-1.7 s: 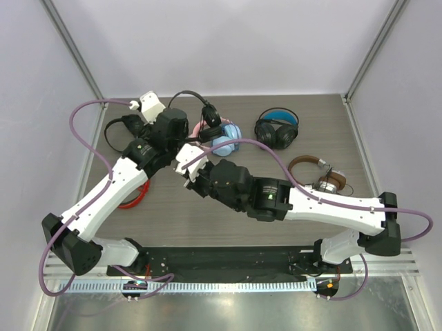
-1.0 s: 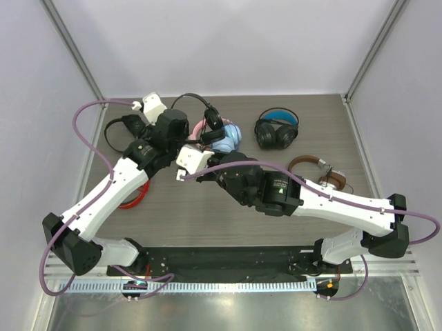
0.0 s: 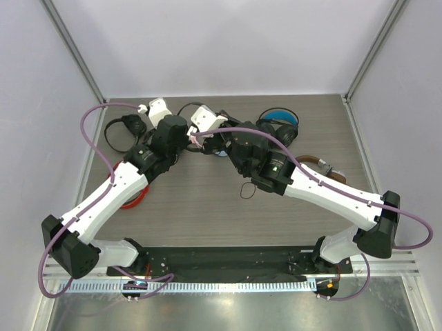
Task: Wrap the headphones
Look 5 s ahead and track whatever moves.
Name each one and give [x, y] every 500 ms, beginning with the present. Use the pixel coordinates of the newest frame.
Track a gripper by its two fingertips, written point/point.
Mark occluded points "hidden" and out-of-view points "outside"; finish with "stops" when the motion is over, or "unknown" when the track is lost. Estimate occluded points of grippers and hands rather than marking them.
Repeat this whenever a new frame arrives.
black wired headphones: [202, 128] [206, 116] [206, 114] [205, 112] [204, 108] [201, 102] [197, 87] [194, 81] [192, 79] [194, 80] [195, 81]
robot's left gripper: [180, 135]/[181, 134] [185, 125]/[186, 124] [190, 123]/[191, 123] [188, 125]/[189, 124] [188, 124]/[189, 123] [181, 113]/[182, 112] [177, 98]/[177, 97] [174, 91]/[175, 90] stops
robot's right gripper: [221, 111]/[221, 111] [204, 136]/[205, 136] [215, 130]/[215, 130] [236, 112]/[237, 111] [242, 109]/[242, 109] [241, 126]/[241, 126] [228, 155]/[228, 155] [227, 178]/[248, 162] [231, 146]/[255, 133] [238, 101]/[257, 99] [220, 109]/[231, 112]

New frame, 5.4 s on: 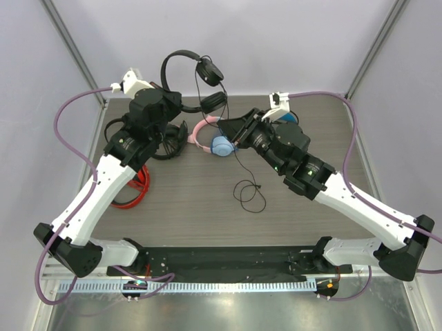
black wired headphones: [195, 82] [197, 84] [200, 86] [203, 88] [203, 90] [201, 93] [200, 94] [199, 93] stops
robot's left gripper: [177, 94]/[178, 93] [179, 96]/[180, 95] [188, 99]/[188, 98] [191, 100]/[192, 99] [193, 105]/[194, 104] [192, 107]/[193, 107] [190, 107]/[191, 106] [189, 107]/[190, 106] stops
robot's right gripper: [219, 122]/[222, 122] [225, 122]/[227, 122] [224, 121]/[227, 121] [220, 119]/[226, 119] [218, 120]/[232, 119] [224, 120]/[239, 120] [226, 124]/[244, 123] [228, 133]/[247, 130] [231, 134]/[250, 131] [234, 124]/[258, 121] [212, 127]/[232, 119]

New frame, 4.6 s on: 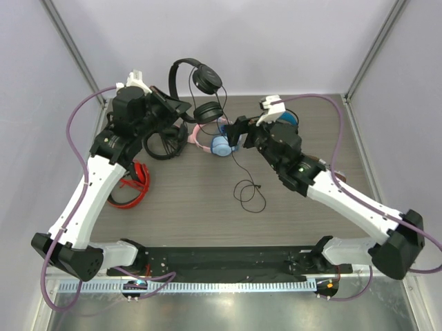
robot's right gripper: [226, 125]/[249, 120] [212, 123]/[229, 116] [220, 109]/[222, 108] [223, 109]/[223, 109] [222, 112]/[222, 112] [215, 118]/[230, 116] [239, 109]/[255, 103] [222, 111]/[236, 102] [214, 116]/[227, 108] [212, 110]/[220, 106] [212, 106]/[214, 105]

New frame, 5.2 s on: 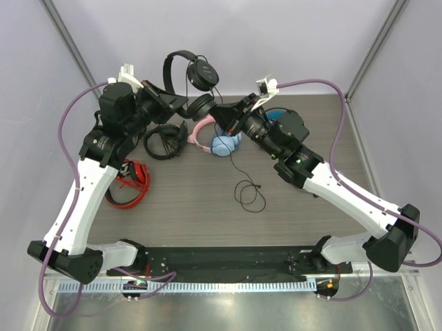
robot's right gripper: [209, 106]/[211, 105] [200, 113]/[210, 107] [206, 115]/[219, 108] [211, 124]/[227, 114] [219, 124]/[237, 114] [213, 128]/[229, 123] [224, 106]/[224, 106] [225, 124]/[226, 124] [224, 130]/[224, 130] [220, 123]/[220, 123] [199, 148]/[199, 148]

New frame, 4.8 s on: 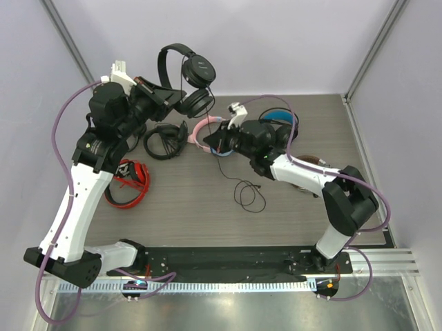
black wired headphones: [189, 80] [182, 77] [184, 83] [185, 85] [184, 84] [172, 82] [162, 87] [161, 98] [164, 105] stops
robot's left gripper: [184, 93]/[184, 92] [174, 91]/[175, 90] [173, 98]/[174, 97] [174, 100]/[175, 99] [175, 100]/[175, 99] [171, 94]/[172, 93] [146, 100]/[147, 100] [140, 106]/[142, 105] [146, 114]/[147, 114] stops
robot's right gripper: [205, 140]/[205, 140] [190, 164]/[190, 164] [183, 164]/[183, 164] [191, 164]/[191, 164] [218, 148]/[218, 148] [221, 156]/[221, 156] [281, 147]/[281, 147] [263, 145]/[286, 142] [196, 105]/[223, 92] [168, 122]/[192, 105] [175, 110]/[190, 101]

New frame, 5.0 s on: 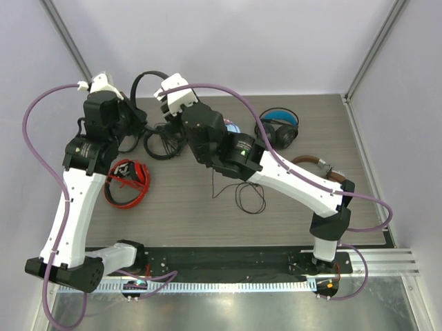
black wired headphones: [162, 104] [163, 108] [167, 104] [167, 104] [168, 103] [166, 102] [164, 104] [177, 108] [185, 109] stops
robot's left gripper: [144, 114]/[145, 113] [135, 117]/[152, 108] [133, 110]/[160, 101] [139, 101]/[155, 98] [146, 103]/[147, 102] [138, 102]/[139, 102] [135, 97]/[137, 97] [158, 98]/[160, 98] [162, 89]/[164, 90] [164, 90]/[165, 90] [166, 92]/[167, 92]
robot's right gripper: [179, 107]/[189, 101] [185, 108]/[191, 104] [193, 103]/[199, 99] [190, 104]/[197, 101] [190, 104]/[196, 100] [205, 111]/[235, 96] [231, 156]/[253, 143] [220, 116]/[242, 101] [214, 109]/[235, 98] [209, 112]/[226, 100] [195, 111]/[208, 102]

